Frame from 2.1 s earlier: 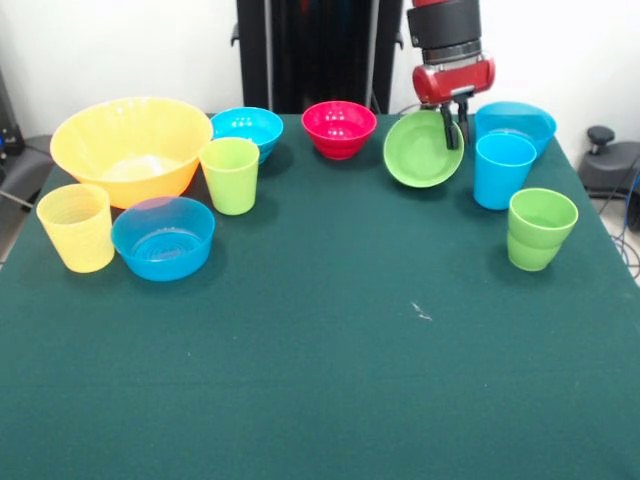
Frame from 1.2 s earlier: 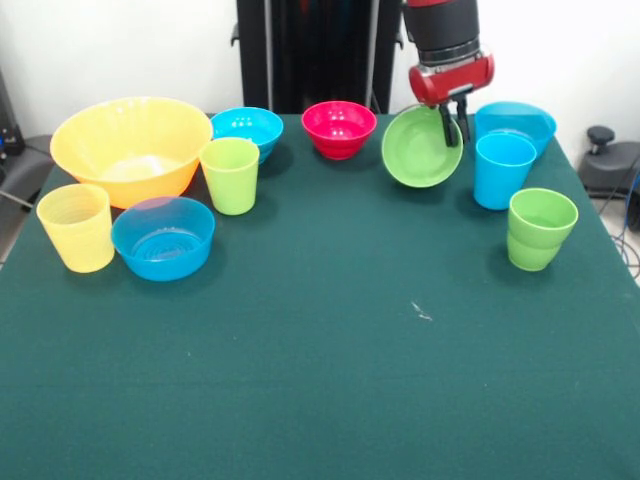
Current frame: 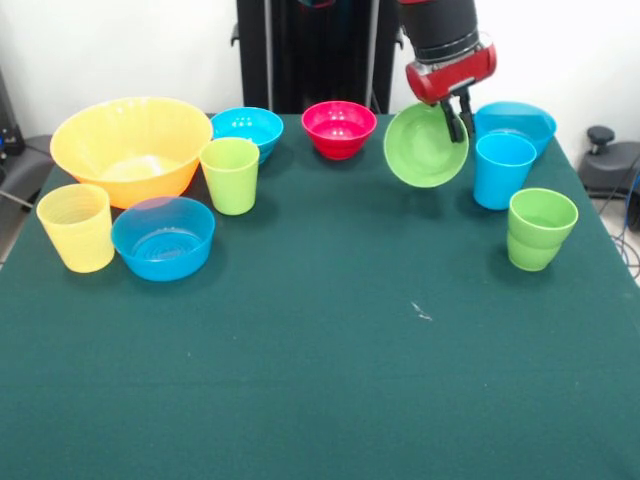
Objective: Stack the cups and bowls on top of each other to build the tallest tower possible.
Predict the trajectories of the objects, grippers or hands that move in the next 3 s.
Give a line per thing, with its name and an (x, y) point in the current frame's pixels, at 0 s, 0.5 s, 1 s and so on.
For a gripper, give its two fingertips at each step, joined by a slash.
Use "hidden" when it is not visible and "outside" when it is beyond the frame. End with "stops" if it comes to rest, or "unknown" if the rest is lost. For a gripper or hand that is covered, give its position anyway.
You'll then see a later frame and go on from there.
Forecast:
green bowl: (426, 145) (450, 161) (452, 175) (440, 185) (421, 189) (400, 195) (401, 210)
gripper: (468, 138)/(468, 138) (494, 150)/(494, 150) (502, 163)/(502, 163) (486, 171)/(486, 171) (468, 175)/(468, 175) (446, 183)/(446, 183) (449, 194)/(449, 194)

